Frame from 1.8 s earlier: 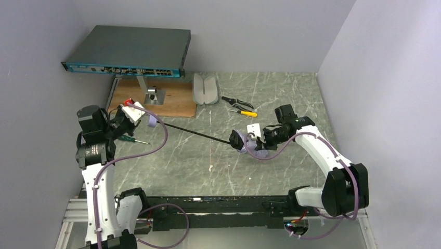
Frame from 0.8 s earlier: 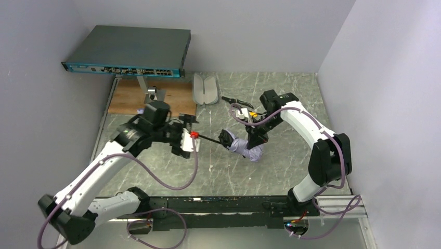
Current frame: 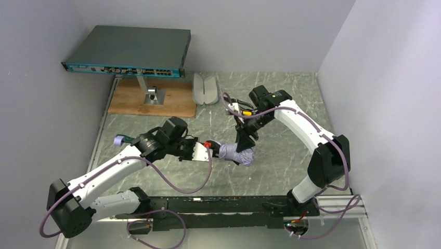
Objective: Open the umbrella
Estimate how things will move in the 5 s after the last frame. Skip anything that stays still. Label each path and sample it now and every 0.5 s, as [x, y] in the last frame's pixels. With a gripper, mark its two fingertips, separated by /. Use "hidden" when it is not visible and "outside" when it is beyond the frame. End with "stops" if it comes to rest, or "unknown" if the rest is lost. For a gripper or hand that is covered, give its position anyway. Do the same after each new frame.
lavender and black umbrella: [210, 149] [201, 149] [203, 154] [207, 157] [209, 153] [210, 152] [209, 150] [208, 149] [218, 157] [211, 134] [211, 93]
robot's left gripper: [202, 153]/[202, 154] [194, 157]/[194, 157] [196, 157]/[195, 158] [203, 132]/[202, 157] [216, 148]/[215, 160] [224, 154]/[222, 162] [223, 157]/[223, 157] [219, 168]/[219, 168] [214, 153]/[210, 172] [197, 152]/[197, 173] [187, 134]/[192, 156]
robot's right gripper: [236, 151]/[236, 144] [235, 155]/[236, 132] [233, 155]/[233, 145] [235, 150]/[235, 149] [232, 145]/[233, 144] [231, 147]/[231, 146] [232, 147]/[232, 147] [233, 144]/[233, 144] [235, 145]/[235, 145] [236, 134]/[236, 134] [232, 92]/[232, 92]

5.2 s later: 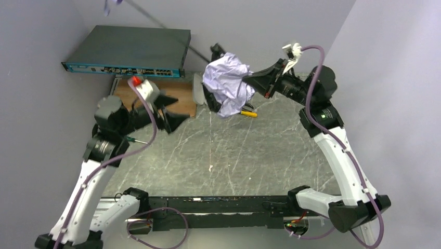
lavender and black umbrella: [214, 72] [239, 66] [242, 77] [244, 81] [244, 108] [247, 129] [247, 129] [253, 123] [258, 122] [253, 134] [249, 140]
robot's left gripper: [179, 100]/[190, 115] [195, 42]/[205, 50] [238, 64]/[246, 65] [244, 49]/[244, 49] [248, 97]/[248, 97] [252, 118]/[252, 118] [252, 116]/[252, 116] [246, 110]/[246, 125] [204, 94]/[208, 118] [226, 138]/[219, 161] [234, 144]/[230, 157]
robot's right gripper: [244, 76]/[245, 76] [261, 72]/[262, 72] [267, 83]/[268, 82] [269, 97]/[270, 96] [257, 110]/[275, 96] [254, 103]/[262, 95] [247, 102]/[250, 99] [246, 100]/[247, 99] [249, 91]/[250, 91] [248, 109]/[248, 108] [248, 108]/[248, 108]

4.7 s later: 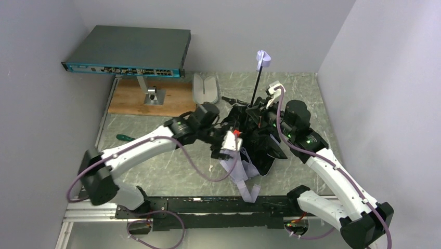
lavender and black umbrella: [251, 140] [246, 140] [242, 140] [238, 140] [235, 140] [233, 140] [233, 137] [233, 136] [233, 137] [232, 138] [235, 142]
robot's left gripper: [239, 138]/[233, 158] [207, 150]/[205, 160] [211, 121]/[212, 138] [231, 116]/[234, 132] [229, 127]/[230, 140] [219, 144]/[219, 144] [205, 144]/[205, 144] [199, 140]/[199, 144] [210, 130]/[211, 134] [222, 124]/[224, 126] [217, 125]/[225, 130]
robot's right gripper: [247, 109]/[248, 109] [250, 107]/[250, 107] [244, 112]/[244, 112] [239, 124]/[247, 114] [248, 140]/[255, 129] [259, 147]/[262, 143] [274, 156]/[276, 151] [278, 156]/[282, 149] [256, 131]/[260, 126] [241, 135]/[245, 132] [251, 146]/[258, 141]

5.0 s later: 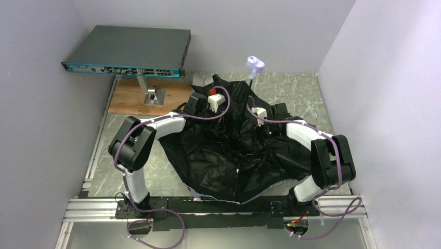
lavender and black umbrella: [236, 142] [238, 151] [240, 156] [239, 157] [238, 157] [238, 158] [238, 158] [256, 153] [284, 129] [304, 86] [312, 82]
robot's left gripper: [217, 125]/[225, 130] [206, 120]/[215, 126] [210, 115]/[215, 125] [206, 149]/[207, 156] [214, 138]/[211, 156] [240, 138]/[227, 150] [253, 115]/[239, 122] [243, 107]/[241, 108] [242, 94]/[242, 94] [245, 69]/[245, 69] [247, 76]/[247, 76]
robot's right gripper: [251, 147]/[259, 141] [260, 150]/[269, 143] [259, 141]/[266, 132] [271, 169]/[276, 161] [267, 158]/[275, 147] [260, 145]/[271, 134] [248, 143]/[257, 136] [255, 139]/[266, 129] [264, 110]/[278, 97] [273, 88]/[288, 86] [279, 75]/[302, 69]

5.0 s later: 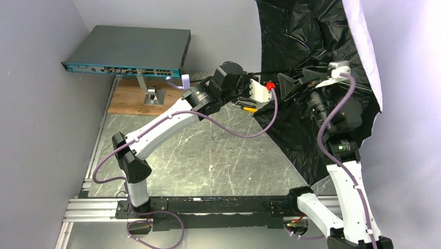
lavender and black umbrella: [311, 81] [314, 91] [310, 104] [312, 106] [318, 99] [323, 90] [329, 83] [336, 83] [328, 85] [329, 88] [322, 86]
yellow-handled screwdriver: [246, 108] [248, 109] hidden [242, 119] [238, 120] [235, 122] [233, 123] [232, 122] hidden hidden hidden
black pliers: [243, 102] [243, 102] hidden [242, 102] [238, 100] [236, 97] [234, 95] [230, 95] hidden hidden [229, 95]
robot's left gripper: [247, 75]/[247, 75] [243, 81]/[243, 81] [238, 96]/[238, 96] [235, 102]/[235, 102] [201, 89]/[204, 102] [196, 87]/[196, 87] [195, 77]/[195, 77] [184, 51]/[200, 81] [195, 76]/[207, 103] [202, 75]/[209, 101] [224, 73]/[222, 95]
robot's right gripper: [280, 73]/[302, 69] [277, 94]/[298, 77] [274, 93]/[282, 79] [274, 88]/[275, 85] [279, 86]/[281, 83] [288, 78]/[289, 75] [288, 68]/[290, 64] [305, 66]/[309, 64] [302, 56]/[306, 54] [292, 73]/[295, 69] [290, 72]/[291, 68]

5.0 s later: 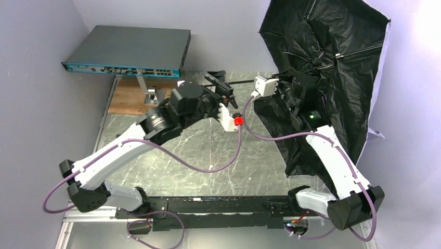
lavender and black umbrella: [322, 86] [326, 86] [323, 79] [315, 75] [309, 71] [305, 70] [308, 77] [311, 84] [312, 87] [317, 89] [318, 88]
robot's left gripper: [226, 73]/[222, 94] [204, 81]/[203, 92] [197, 94]/[197, 94] [197, 96]/[197, 96] [199, 98]/[199, 98] [199, 98]/[199, 98] [201, 102]/[201, 102] [204, 104]/[207, 121] [219, 102]/[221, 117] [225, 108]/[225, 108] [226, 111]/[226, 111]
robot's right gripper: [289, 72]/[290, 68] [296, 70]/[297, 66] [296, 66]/[297, 63] [294, 61]/[294, 57] [293, 57]/[294, 54] [292, 56]/[292, 52] [296, 64]/[297, 61] [299, 73]/[300, 70] [297, 73]/[298, 70] [294, 84]/[294, 76] [292, 83]/[292, 79]

